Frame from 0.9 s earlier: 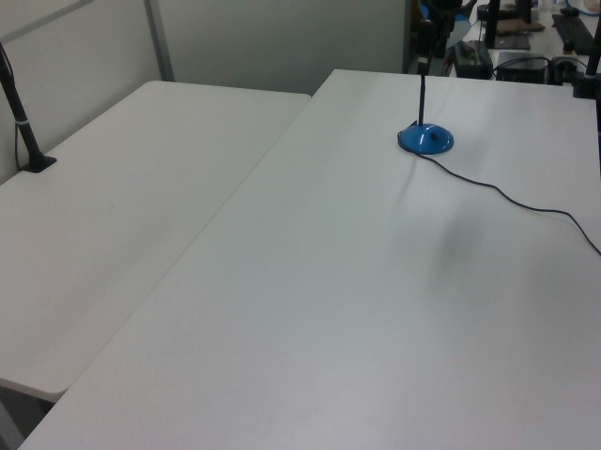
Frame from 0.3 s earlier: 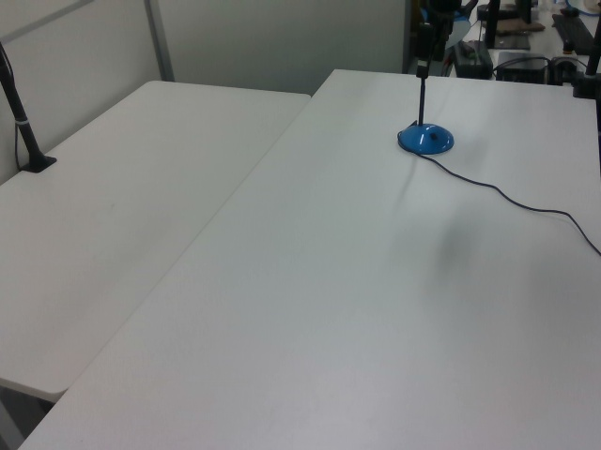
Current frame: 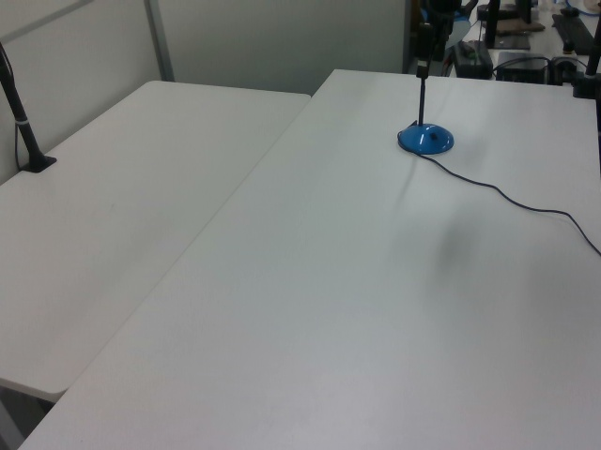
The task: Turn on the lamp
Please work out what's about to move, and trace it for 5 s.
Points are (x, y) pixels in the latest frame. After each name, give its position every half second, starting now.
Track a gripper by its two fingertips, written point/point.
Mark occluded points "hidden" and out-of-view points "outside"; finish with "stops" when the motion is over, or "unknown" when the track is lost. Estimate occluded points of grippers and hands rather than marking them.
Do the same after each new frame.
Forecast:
gripper: (437, 61)/(423, 77) (437, 61)/(423, 77) (452, 60)/(446, 79) (471, 70)/(467, 88) (452, 118)/(451, 121) (442, 131)/(442, 131) (434, 129)/(434, 129) stops

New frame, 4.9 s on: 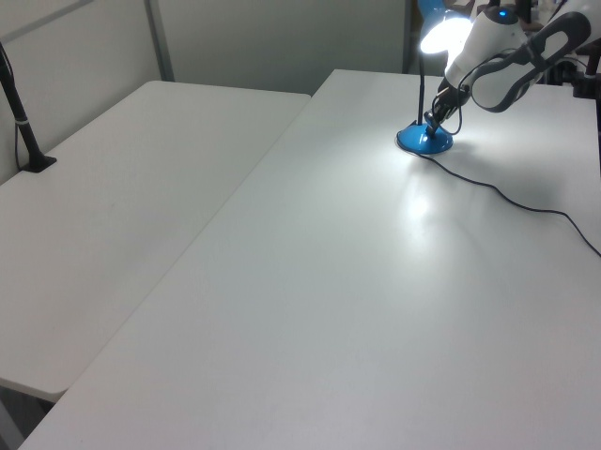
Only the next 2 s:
gripper: (431, 131)/(430, 132) (432, 127)/(432, 127) (439, 134)/(438, 134) (453, 127)/(443, 140) (457, 76)/(443, 95)

